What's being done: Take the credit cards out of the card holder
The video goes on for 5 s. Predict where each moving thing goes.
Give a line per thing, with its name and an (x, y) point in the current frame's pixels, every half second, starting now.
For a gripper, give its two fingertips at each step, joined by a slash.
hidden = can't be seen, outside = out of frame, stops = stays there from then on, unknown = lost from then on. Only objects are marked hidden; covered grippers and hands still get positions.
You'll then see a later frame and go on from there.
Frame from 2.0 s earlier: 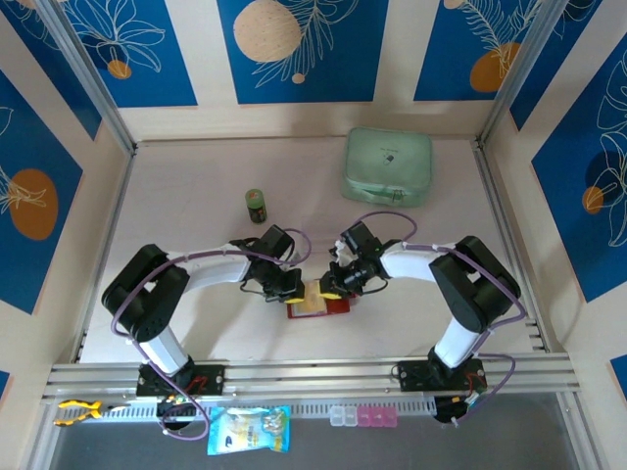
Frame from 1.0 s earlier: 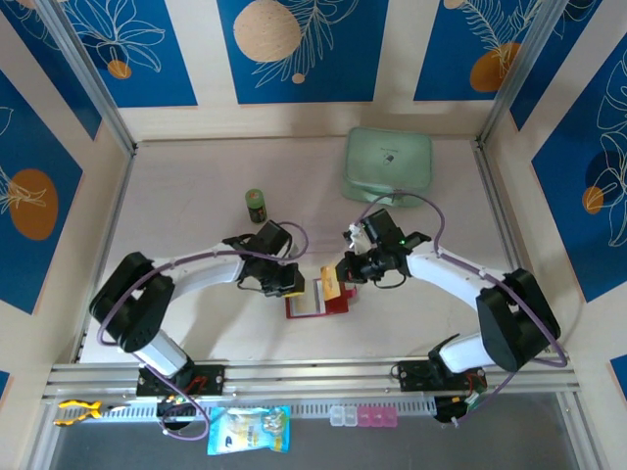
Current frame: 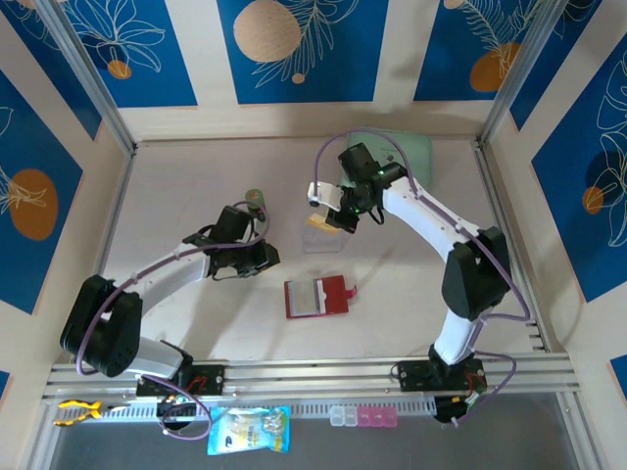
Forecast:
gold credit card: (323, 223) (324, 228) (323, 237) (320, 251) stops
robot's left gripper: (275, 256)/(280, 254) (276, 257)/(281, 254) (278, 255)/(283, 252) (277, 254)/(282, 251) (278, 254)/(283, 251) (284, 254)/(288, 251) (292, 269)/(295, 267) (288, 287)/(290, 285) (288, 292)/(290, 291) stops
robot's right gripper: (338, 211)/(339, 211) (340, 218)/(340, 218) (337, 226)/(337, 226) (330, 239)/(330, 239) (330, 246)/(330, 239) (328, 232)/(330, 224) (304, 249)/(309, 245) (320, 264)/(325, 264) (315, 276)/(320, 278) (311, 282)/(316, 284) (310, 286)/(317, 287)

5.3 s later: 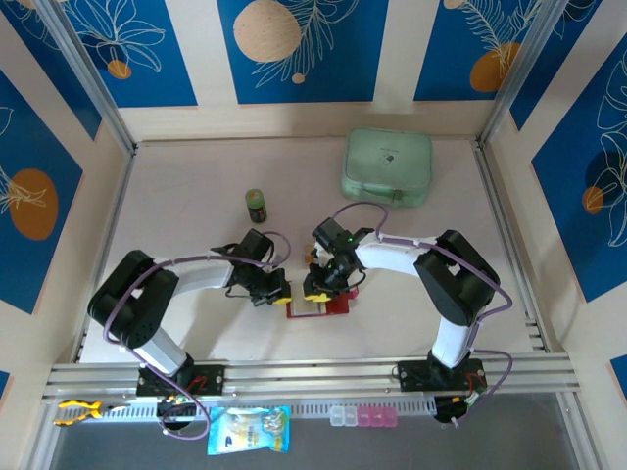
robot's left gripper: (293, 293)/(294, 293) (293, 294)/(293, 293) (292, 293)/(292, 293) (296, 287)/(301, 285) (304, 287)/(310, 284) (308, 286)/(312, 284) (320, 277)/(323, 275) (336, 276)/(340, 274) (338, 273)/(343, 271) (312, 281)/(317, 279) (298, 289)/(301, 288)
robot's right gripper: (313, 287)/(320, 288) (316, 285)/(323, 286) (320, 286)/(327, 287) (321, 287)/(328, 288) (321, 287)/(328, 288) (322, 287)/(329, 288) (332, 275)/(339, 276) (352, 271)/(359, 273) (351, 271)/(358, 273) (330, 279)/(337, 280) (321, 280)/(327, 281)

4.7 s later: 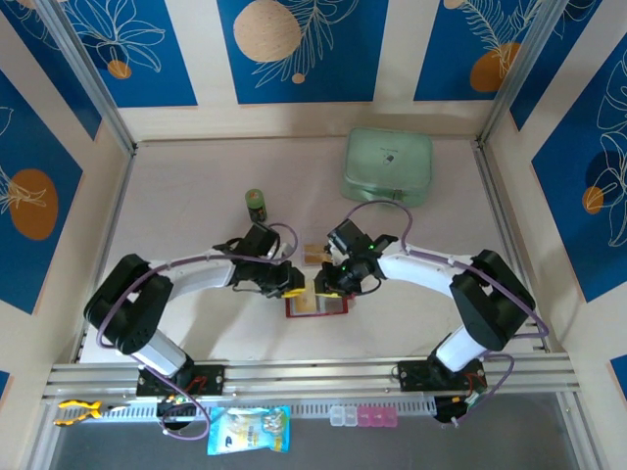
robot's left gripper: (303, 284)/(308, 282) (299, 288)/(301, 287) (297, 289)/(299, 288) stops

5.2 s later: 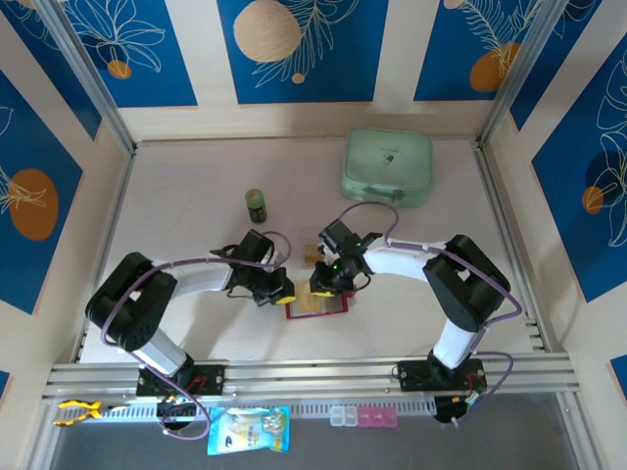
gold credit card: (310, 297) (310, 297) (310, 297) (310, 296) (310, 296) (314, 293) (324, 285) (333, 274) (329, 254) (324, 242) (324, 245)
robot's left gripper: (297, 292)/(298, 291) (303, 285)/(304, 285) (302, 292)/(302, 292) (301, 293)/(301, 293) (302, 293)/(302, 293) (302, 293)/(302, 293) (303, 290)/(304, 289) (299, 271)/(300, 271) (278, 268)/(280, 268) (273, 273)/(275, 272) (272, 275)/(274, 274)
robot's right gripper: (320, 280)/(325, 281) (321, 278)/(327, 279) (322, 280)/(327, 282) (321, 283)/(327, 284) (321, 281)/(324, 282) (327, 279)/(328, 279) (336, 272)/(336, 272) (349, 258)/(349, 258) (341, 237)/(341, 237) (334, 225)/(334, 225) (333, 232)/(333, 232)

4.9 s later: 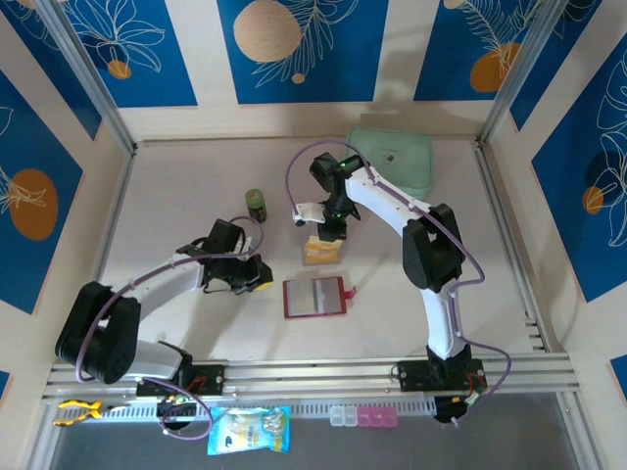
robot's left gripper: (272, 275)/(274, 274) (273, 275)/(275, 273) (280, 276)/(281, 275) (286, 282)/(288, 282) (289, 287)/(290, 287) (289, 293)/(289, 293) stops
robot's right gripper: (334, 231)/(334, 230) (332, 233)/(332, 229) (327, 231)/(328, 228) (323, 247)/(326, 247) (308, 267)/(313, 268) (306, 278)/(312, 280) (305, 285)/(313, 286) (306, 284)/(314, 285) (307, 284)/(315, 285) (309, 284)/(317, 284) (315, 284)/(323, 285)

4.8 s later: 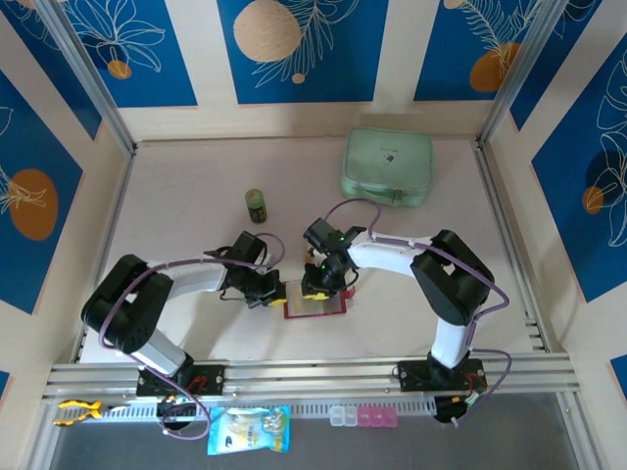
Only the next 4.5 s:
robot's left gripper: (288, 294)/(289, 294) (288, 294)/(288, 294) (290, 284)/(292, 283) (302, 291)/(308, 288) (307, 288)/(312, 286) (317, 278)/(321, 276) (332, 276)/(335, 274) (340, 274)/(344, 273) (325, 280)/(330, 278) (301, 286)/(304, 285)
robot's right gripper: (313, 284)/(320, 285) (318, 285)/(326, 286) (320, 285)/(327, 286) (320, 285)/(327, 286) (321, 282)/(329, 283) (330, 276)/(337, 277) (346, 271)/(354, 274) (352, 273)/(360, 276) (342, 276)/(350, 278) (320, 277)/(327, 278)

